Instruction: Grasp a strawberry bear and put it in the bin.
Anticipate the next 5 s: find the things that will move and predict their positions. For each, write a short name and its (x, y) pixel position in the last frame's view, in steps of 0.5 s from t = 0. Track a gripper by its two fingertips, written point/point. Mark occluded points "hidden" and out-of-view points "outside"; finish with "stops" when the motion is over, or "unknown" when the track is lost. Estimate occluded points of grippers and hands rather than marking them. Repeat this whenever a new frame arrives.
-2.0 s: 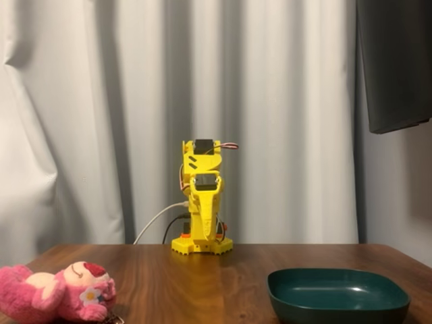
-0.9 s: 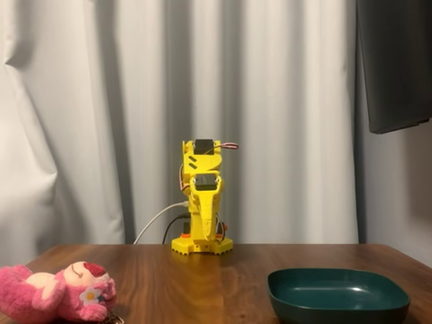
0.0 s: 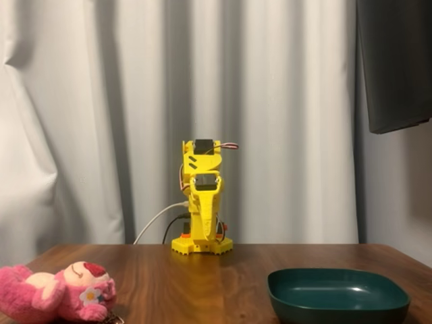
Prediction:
yellow robot gripper: (207, 240)/(207, 242) (207, 240)/(207, 242) (204, 238)/(204, 240) (186, 212)/(189, 220) (153, 147)/(163, 165) (105, 184)/(125, 199) (76, 222)/(102, 239) (59, 253)/(93, 265) (66, 265)/(105, 275) (69, 271)/(108, 282) (68, 275)/(106, 288)

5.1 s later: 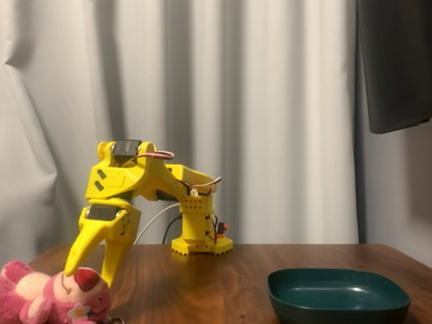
pink plush bear: (51, 299) (49, 296) (44, 297) (44, 297) (44, 297) (43, 297) (44, 296) (50, 293) (55, 290) (56, 291) (60, 293)
yellow robot gripper: (67, 275)/(106, 289) (105, 279)/(131, 300) (41, 266)/(94, 281) (50, 264)/(98, 283) (51, 261)/(96, 283) (28, 258)/(79, 276) (32, 262)/(81, 276) (48, 265)/(82, 275) (64, 267)/(83, 273) (65, 276)/(88, 276) (60, 283)/(91, 280)

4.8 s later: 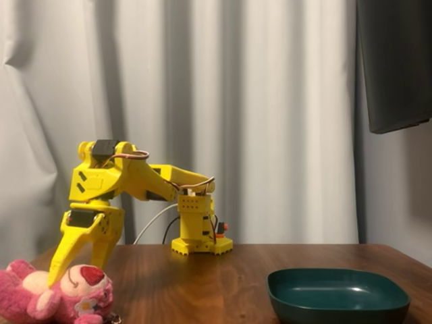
pink plush bear: (52, 296) (73, 287) (96, 291) (96, 291) (108, 281) (202, 196) (295, 198) (327, 196) (320, 260) (317, 286) (317, 286)
yellow robot gripper: (51, 286)/(95, 281) (72, 277)/(86, 277) (99, 273)/(106, 274) (73, 287)/(104, 281) (88, 277)/(107, 275) (191, 188)/(194, 190) (295, 187)/(275, 189) (331, 185)/(305, 191) (310, 183)/(291, 196) (248, 152)/(242, 160) (208, 171)/(208, 173)

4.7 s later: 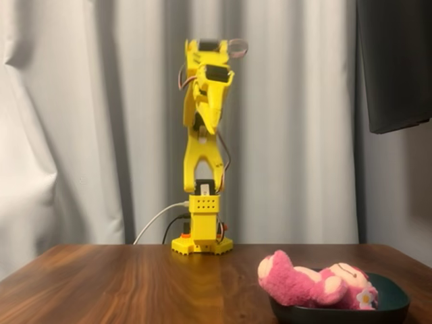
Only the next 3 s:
yellow robot gripper: (213, 132)/(213, 134) (205, 197)/(205, 199) (200, 238)/(201, 240) (198, 242)/(199, 244) stops

